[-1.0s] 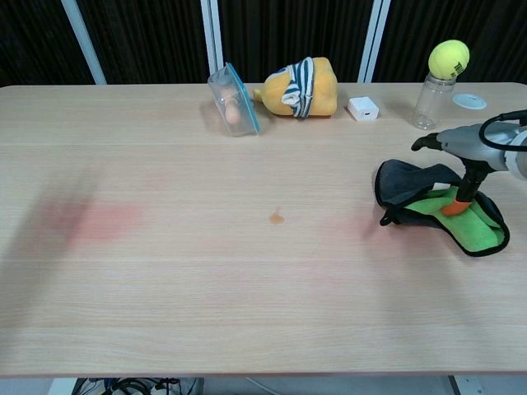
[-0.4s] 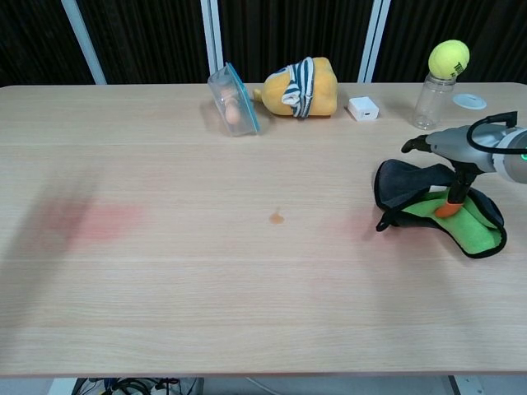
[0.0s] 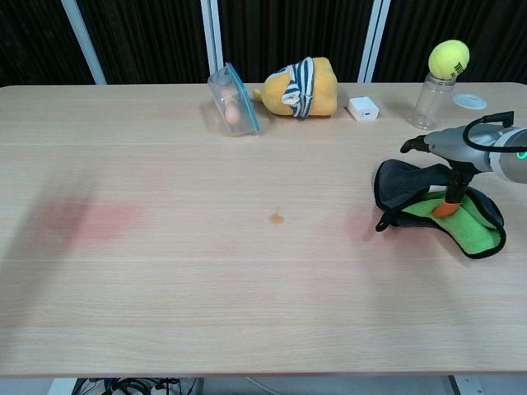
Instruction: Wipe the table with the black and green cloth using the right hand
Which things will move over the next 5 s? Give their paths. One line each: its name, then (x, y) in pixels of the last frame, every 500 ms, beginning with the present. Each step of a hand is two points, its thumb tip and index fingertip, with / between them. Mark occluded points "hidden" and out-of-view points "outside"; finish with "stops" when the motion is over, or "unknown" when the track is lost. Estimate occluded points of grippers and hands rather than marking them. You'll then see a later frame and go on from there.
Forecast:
black and green cloth: (440, 207) (438, 202) (422, 197) (328, 207) (265, 227) (278, 225) (324, 196) (241, 238) (285, 217) (351, 192) (406, 165)
right robot hand: (435, 214)/(402, 151) (431, 206)/(403, 154) (408, 189)/(400, 163) (317, 199)/(307, 170) (252, 217)/(243, 188) (268, 216)/(260, 193) (313, 190)/(307, 164) (226, 240)/(221, 209) (268, 214)/(265, 188) (338, 187)/(336, 163) (398, 159)/(396, 133)

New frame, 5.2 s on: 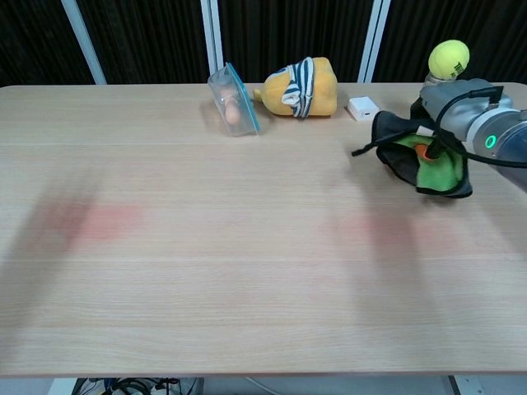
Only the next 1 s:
black and green cloth: (422, 154) (427, 175) (427, 175)
right robot hand: (416, 148)/(413, 120) (512, 141)/(524, 97) outside

